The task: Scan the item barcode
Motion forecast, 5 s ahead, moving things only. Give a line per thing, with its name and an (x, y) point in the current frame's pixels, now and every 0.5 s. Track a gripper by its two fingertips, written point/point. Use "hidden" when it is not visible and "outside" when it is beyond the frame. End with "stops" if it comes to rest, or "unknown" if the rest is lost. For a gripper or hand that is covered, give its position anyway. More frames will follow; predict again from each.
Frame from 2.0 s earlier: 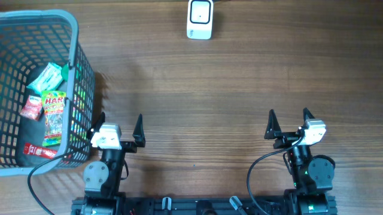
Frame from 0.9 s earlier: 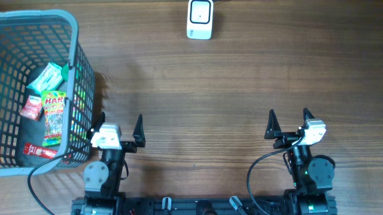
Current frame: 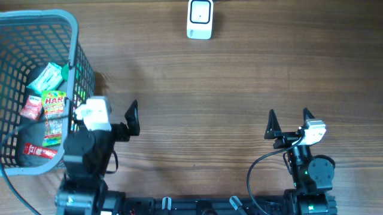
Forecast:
green Haribo candy bag: (61, 118) (61, 118) (61, 118) (61, 118) (61, 118) (61, 118) (61, 118) (62, 117) (63, 117) (60, 112) (44, 90)
robot's left gripper: (100, 100)/(134, 101) (100, 87)/(136, 91) (37, 53)/(87, 45) outside/(41, 41) outside/(7, 59) (32, 114)/(49, 85) (51, 122)/(65, 95) (71, 121)/(71, 121) (21, 98)/(29, 77) (61, 127)/(83, 107) (72, 122)/(72, 122)

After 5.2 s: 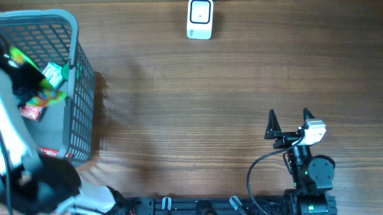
green Haribo candy bag: (37, 81) (65, 48) (162, 97) (181, 104) (184, 100) (187, 97) (187, 95) (183, 97) (179, 98) stops
robot's left gripper: (40, 91)/(40, 91) (69, 63)/(69, 63) (158, 95)/(159, 93) (189, 103)/(189, 103) (188, 120)/(188, 120) (189, 119)/(189, 119) (176, 99)/(179, 91) (157, 102)/(181, 80) (99, 70)/(126, 42) (43, 86)/(58, 57) (62, 78)/(81, 56)

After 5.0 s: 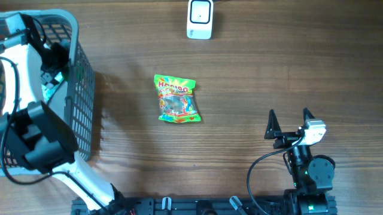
small jar with green lid: (71, 73) (64, 80) (152, 41) (189, 50) (207, 74) (222, 93) stops
teal wipes packet: (48, 84) (45, 87) (47, 81) (48, 80) (48, 80) (48, 80) (48, 80) (48, 81) (49, 81) (51, 77) (76, 36)
robot's left gripper: (62, 78)/(81, 56) (75, 87)/(84, 78) (106, 25)/(120, 16) (214, 91)/(227, 85) (103, 53)/(136, 24) (51, 96)/(41, 66) (50, 90)/(44, 77) (19, 65)/(19, 65) (51, 95)/(41, 68) (57, 77)/(57, 77) (98, 8)/(98, 8)

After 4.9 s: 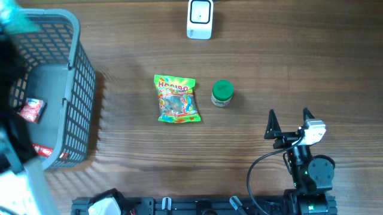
teal wipes packet: (13, 17) (201, 79) (199, 93) stops
small pink tissue pack: (32, 110) (32, 110) (32, 110) (32, 110) (32, 110) hidden hidden hidden hidden (211, 129) (211, 129)
robot's left gripper: (3, 18)/(2, 18) (190, 78)/(190, 78) (177, 78)/(206, 78) (22, 104)/(27, 69) (29, 116)/(42, 90) (30, 114)/(38, 102) (11, 30)/(19, 17) (205, 101)/(215, 102) (152, 49)/(187, 46) (34, 134)/(40, 103) (39, 158)/(43, 129)

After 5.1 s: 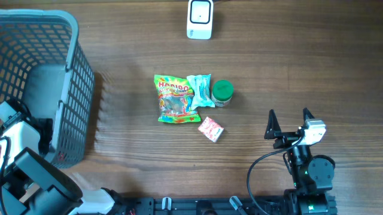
red Nescafe stick sachet: (41, 151) (50, 137) (65, 115) (54, 79) (55, 45) (102, 18) (155, 39) (187, 57) stops
robot's left gripper: (42, 159)/(46, 130) (49, 132)/(49, 132) (79, 104)/(79, 104) (59, 75)/(59, 75) (42, 43)/(42, 43) (90, 13)/(90, 13) (168, 71)/(168, 71) (169, 84)/(172, 83) outside outside/(41, 78) outside/(30, 162)
robot's right gripper: (272, 111)/(303, 109) (272, 111)/(303, 109) (272, 111)/(303, 109) (272, 111)/(303, 109) (272, 111)/(303, 109) (272, 111)/(303, 109) (272, 111)/(303, 109) (272, 111)/(303, 109) (272, 111)/(303, 109) (258, 121)/(278, 118) (238, 104)/(261, 120)

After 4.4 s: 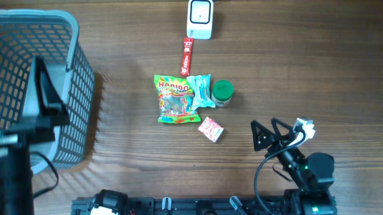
small pink tissue pack: (211, 129) (211, 129) (211, 129) (206, 141) (199, 157) (196, 163) (196, 163) (196, 163) (188, 161) (177, 137) (184, 121)
robot's left gripper: outside/(39, 61) outside/(38, 123) outside/(62, 179) outside/(60, 186) outside/(58, 189) (57, 133)/(98, 129) (89, 126)/(122, 123) (95, 130)/(127, 126) (104, 140)/(133, 135) stops
robot's right gripper: (253, 122)/(272, 119) (250, 106)/(272, 121) (207, 120)/(232, 134) (207, 118)/(223, 128) (208, 128)/(215, 132) (201, 114)/(231, 126) (187, 167)/(213, 163) (200, 161)/(220, 163) (200, 166)/(201, 166) (189, 136)/(189, 135) (190, 88)/(191, 88)

